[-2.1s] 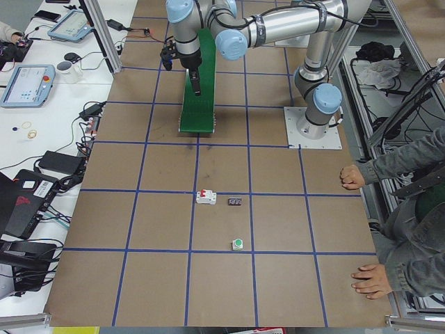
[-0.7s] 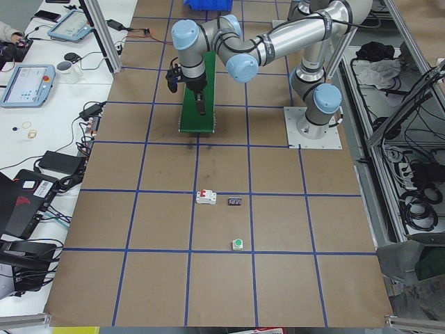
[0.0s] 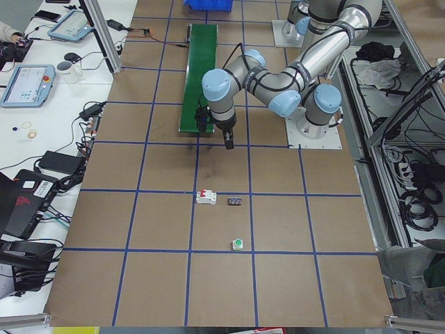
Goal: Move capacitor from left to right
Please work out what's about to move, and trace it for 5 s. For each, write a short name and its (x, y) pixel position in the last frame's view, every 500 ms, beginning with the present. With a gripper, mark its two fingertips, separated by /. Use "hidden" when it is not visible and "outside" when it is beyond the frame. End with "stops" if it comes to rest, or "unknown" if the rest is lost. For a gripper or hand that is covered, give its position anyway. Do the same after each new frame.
robot's left gripper: (231, 147)/(229, 128) (241, 174)/(237, 153) (241, 188)/(237, 169) (241, 202)/(237, 182) (238, 207)/(234, 187) (235, 209)/(232, 189) (236, 208)/(232, 189) (237, 208)/(233, 189) (237, 208)/(234, 190) stops

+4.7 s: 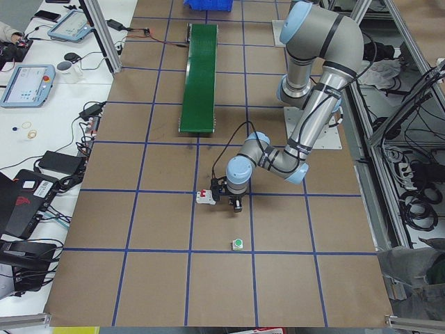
small dark cylindrical capacitor: (235, 202) (238, 202) (240, 203) (240, 195) (231, 165) (223, 135) (214, 115) (207, 105) (201, 108) (198, 111) (197, 112)
robot's left gripper: (236, 207)/(234, 192) (236, 206)/(234, 195) (241, 207)/(240, 200) (248, 202)/(247, 195) (248, 173)/(246, 167) (229, 141)/(228, 135) (215, 112)/(215, 107) (207, 110)/(208, 104) (199, 115)/(200, 109) (198, 116)/(200, 111) (197, 118)/(198, 113)

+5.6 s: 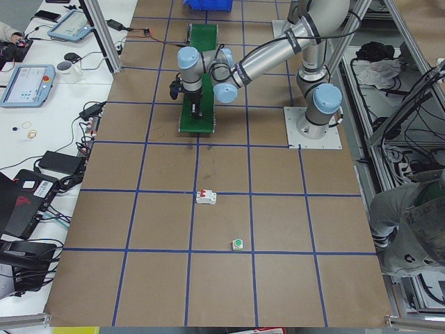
small dark cylindrical capacitor: (197, 114) (197, 109) (198, 104) (199, 99) (199, 94) (199, 89) (200, 85) (200, 80) (200, 75) (201, 70) (201, 65)
robot's left gripper: (197, 118)/(198, 113) (198, 119)/(199, 113) (194, 115)/(196, 101) (189, 93)/(189, 77) (196, 92)/(196, 76) (203, 87)/(204, 70) (223, 86)/(223, 69) stops
robot's right gripper: (208, 1)/outside (208, 1)/outside (208, 1)/outside (208, 0)/outside (208, 1)/outside (208, 2)/outside (212, 5)/outside (211, 8)/outside (206, 15)/(207, 7) (204, 20)/(204, 12) (204, 23)/(205, 16)

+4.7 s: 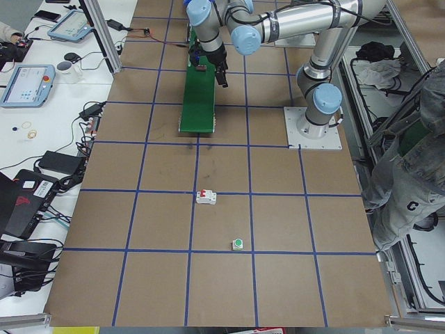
small dark cylindrical capacitor: (201, 68) (202, 63) (202, 59) (202, 56) hidden hidden hidden hidden hidden hidden hidden
robot's right gripper: (202, 20)/(203, 12) (206, 26)/(207, 19) (206, 30)/(207, 23) (204, 31)/(205, 24) (203, 31)/(205, 25) (201, 32)/(202, 25) (201, 34)/(203, 27) (202, 35)/(203, 29) (203, 36)/(203, 31) (204, 37)/(204, 33) (201, 24)/(201, 20)

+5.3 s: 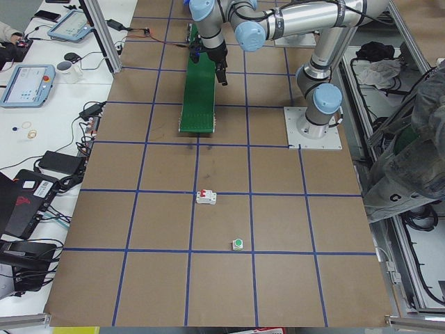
robot's left gripper: (225, 85)/(225, 69) (216, 83)/(216, 67) (212, 82)/(213, 67) (207, 83)/(208, 67) stops
robot's right gripper: (199, 6)/(199, 2) outside outside outside outside outside outside outside outside outside outside

